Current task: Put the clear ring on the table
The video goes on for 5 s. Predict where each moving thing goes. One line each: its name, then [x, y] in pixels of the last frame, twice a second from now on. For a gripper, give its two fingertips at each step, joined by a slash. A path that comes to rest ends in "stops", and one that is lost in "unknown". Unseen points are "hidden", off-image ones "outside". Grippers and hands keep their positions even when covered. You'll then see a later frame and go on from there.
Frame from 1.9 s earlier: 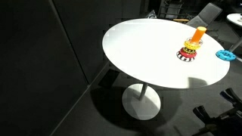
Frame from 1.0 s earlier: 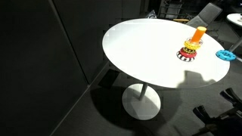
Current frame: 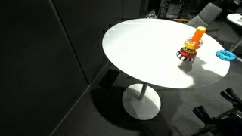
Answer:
gripper: outside/[233, 11] outside/[227, 11] outside/[225, 14] [228, 21]/[210, 24] [216, 29]/[200, 31] [212, 36]/[196, 38] [210, 41]/[195, 42] [208, 42]/[193, 43] [206, 42]/[192, 43] stops

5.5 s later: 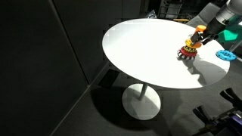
gripper: [203, 44]/[192, 45] [197, 44]/[196, 45] [200, 43]/[193, 44] [206, 38]/[192, 39] [208, 34]/[193, 35] [208, 32]/[192, 34] [207, 34]/[192, 36] [207, 36]/[191, 38] [206, 37]/[190, 39] stops

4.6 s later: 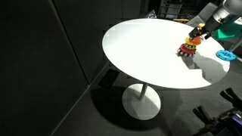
clear ring: [196, 38] [197, 37] [198, 37] [198, 37] [198, 34] [200, 28] [202, 24] [201, 28] [200, 32] [206, 42] [208, 48]
gripper: [205, 38]/[190, 40] [206, 38]/[191, 39] [206, 38]/[191, 40] [205, 38]/[191, 39] [205, 36]/[191, 38] [208, 29]/[193, 30] [211, 23]/[196, 23] [209, 23]/[194, 23] [207, 35]/[193, 36] [213, 44]/[198, 46] [216, 50]/[201, 53]

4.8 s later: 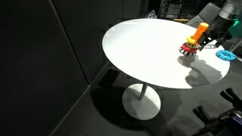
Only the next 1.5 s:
clear ring: [208, 46] [207, 52] [207, 57] [206, 61]
gripper: [216, 47]/[200, 50] [216, 53]/[201, 56] stops

